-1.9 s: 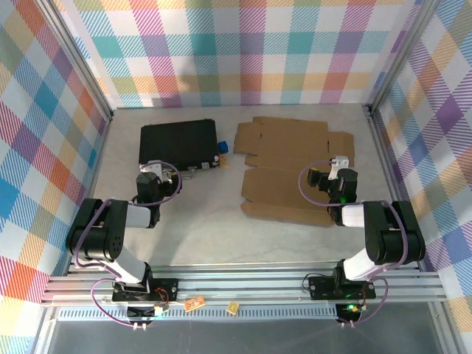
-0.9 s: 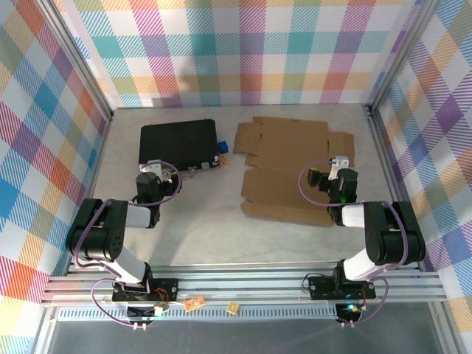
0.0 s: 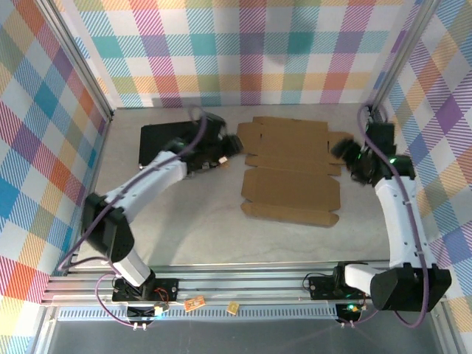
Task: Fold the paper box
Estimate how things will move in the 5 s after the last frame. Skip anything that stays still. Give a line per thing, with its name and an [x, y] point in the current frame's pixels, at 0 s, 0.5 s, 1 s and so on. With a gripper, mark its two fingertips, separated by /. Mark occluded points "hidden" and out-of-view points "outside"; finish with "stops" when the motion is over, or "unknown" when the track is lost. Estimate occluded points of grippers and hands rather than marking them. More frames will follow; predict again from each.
brown cardboard box: [291, 169] [291, 169] [287, 172] [285, 173] [286, 175] [287, 177] [286, 175] [285, 169] [285, 169] [285, 169] [285, 160]
robot's left gripper: [230, 151]/[238, 146] [261, 189]/[267, 187] [251, 202]/[258, 202] [253, 190]/[264, 188] [256, 194]/[266, 193] [259, 199]/[269, 198] [258, 192]/[270, 190] [240, 172]/[252, 169] [236, 184]/[248, 181] [236, 190]/[247, 186] [236, 190]/[247, 187]
robot's right gripper: [338, 151]/[355, 168] [326, 200]/[337, 220] [343, 167]/[349, 187] [331, 179]/[337, 197] [307, 225]/[311, 245] [304, 224]/[308, 243] [306, 208]/[311, 224] [306, 205]/[311, 222] [305, 210]/[310, 227] [304, 210]/[309, 225] [305, 191]/[308, 205]

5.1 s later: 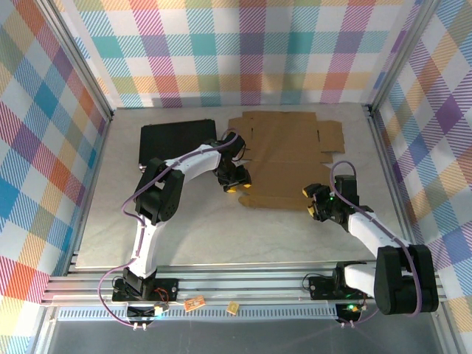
brown cardboard box: [285, 159] [285, 159] [285, 159] [284, 158] [283, 157] [277, 150] [275, 149] [287, 135] [306, 116] [308, 112] [309, 108]
robot's left gripper: [236, 190]/[247, 187] [243, 172]/[254, 168] [242, 178]/[252, 175] [242, 179]/[252, 176] [242, 179]/[252, 176] [242, 179]/[252, 176] [242, 179]/[252, 176] [242, 159]/[257, 153] [266, 129]/[286, 141] [287, 129]/[304, 153] [296, 133]/[297, 134]
robot's right gripper: [304, 192]/[308, 205] [304, 196]/[308, 211] [304, 197]/[308, 212] [303, 197]/[307, 212] [302, 196]/[306, 210] [305, 180]/[309, 193] [304, 185]/[306, 192] [320, 154]/[320, 154] [326, 118]/[326, 118] [317, 119]/[317, 119] [316, 108]/[323, 116]

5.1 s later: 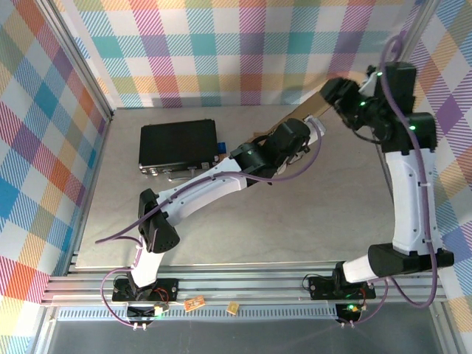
brown cardboard box: [310, 108] [296, 82] [231, 110] [203, 173] [195, 168] [196, 168] [206, 142] [223, 154] [225, 160] stops
robot's left gripper: [296, 131]/[296, 131] [267, 95]/[268, 95] [197, 116]/[198, 116] [163, 161]/[163, 161] [158, 159]/[159, 159] [159, 158]/[160, 158] [147, 146]/[165, 132] [184, 117]/[190, 93] [207, 112]/[207, 90] [183, 99]/[184, 78] [210, 116]/[217, 100]
robot's right gripper: [324, 91]/[335, 105] [363, 83]/[368, 103] [322, 117]/[328, 132] [258, 144]/[268, 153] [232, 164]/[241, 171] [222, 168]/[225, 170] [249, 142]/[249, 142] [264, 131]/[264, 131] [257, 127]/[258, 127] stops

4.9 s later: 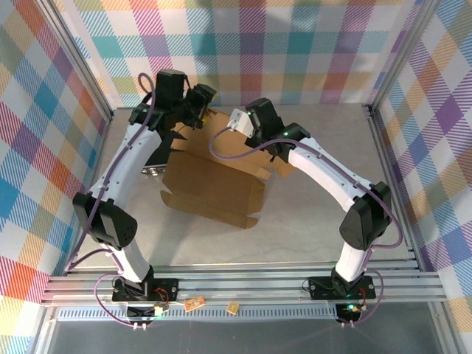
brown cardboard box: [223, 163] [220, 163] [224, 168] [226, 171] [225, 169] [247, 168] [256, 171] [261, 176] [262, 179] [267, 184] [272, 187]
robot's left gripper: [208, 113]/[215, 96] [211, 112]/[212, 109] [203, 123]/[203, 123] [202, 127]/[202, 127] [201, 130]/[202, 130] [175, 140]/[185, 126] [185, 194]/[201, 189] [201, 173]/[218, 174] [222, 169]/[226, 169] [224, 173]/[235, 172] [227, 179]/[242, 177]
robot's right gripper: [254, 127]/[254, 127] [253, 126]/[253, 126] [252, 131]/[270, 122] [251, 141]/[256, 159] [244, 131]/[244, 142] [260, 126]/[260, 126] [274, 130]/[274, 130] [280, 135]/[280, 135] [279, 136]/[279, 136] [278, 145]/[278, 145] [279, 143]/[279, 143]

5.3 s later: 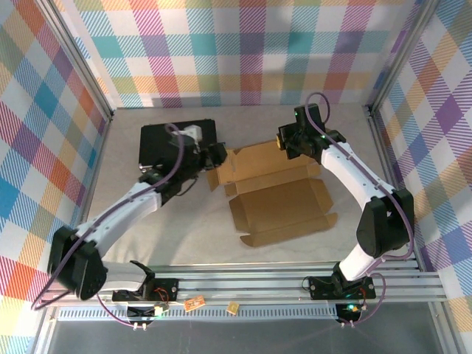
brown cardboard box: [274, 188] [274, 183] [274, 180] [273, 182] [274, 183] [277, 185] [279, 185] [282, 185] [284, 186] [284, 183] [276, 167]
robot's left gripper: [205, 154]/[222, 149] [192, 159]/[200, 157] [192, 168]/[207, 169] [185, 169]/[199, 169] [192, 174]/[202, 174] [207, 177]/[217, 180] [213, 178]/[224, 182] [223, 178]/[233, 183] [228, 179]/[238, 184] [230, 177]/[241, 183] [216, 167]/[230, 172]
robot's right gripper: [279, 139]/[279, 140] [279, 134]/[279, 134] [277, 135]/[277, 135] [276, 138]/[276, 138] [274, 140]/[274, 140] [273, 139]/[273, 139] [272, 139]/[272, 139] [271, 139]/[271, 139] [270, 141]/[270, 141] [271, 143]/[271, 143] [266, 130]/[266, 130]

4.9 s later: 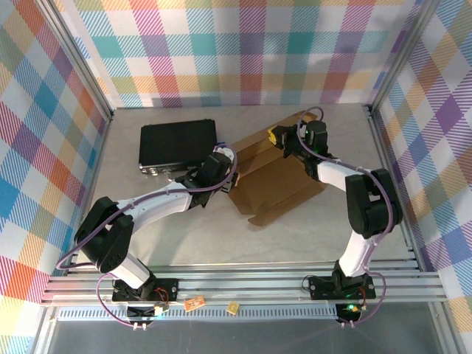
brown cardboard box: [277, 167] [270, 166] [266, 164] [266, 161] [268, 161] [268, 163] [269, 163] [269, 163] [270, 164] [271, 162] [271, 160]
robot's left gripper: [218, 169]/[231, 174] [214, 166]/[228, 171] [217, 162]/[229, 165] [206, 168]/[222, 171] [210, 161]/[223, 164] [215, 166]/[227, 169] [217, 167]/[229, 170] [222, 168]/[231, 170] [222, 165]/[232, 165] [223, 160]/[230, 160] [226, 155]/[226, 155]
robot's right gripper: [268, 131]/[268, 132] [263, 132]/[263, 132] [262, 132]/[262, 132] [260, 127]/[260, 127] [258, 125]/[258, 125] [257, 129]/[257, 129] [259, 131]/[259, 131] [257, 131]/[257, 131] [258, 130]/[258, 130] [260, 129]/[260, 129] [264, 125]/[264, 125]

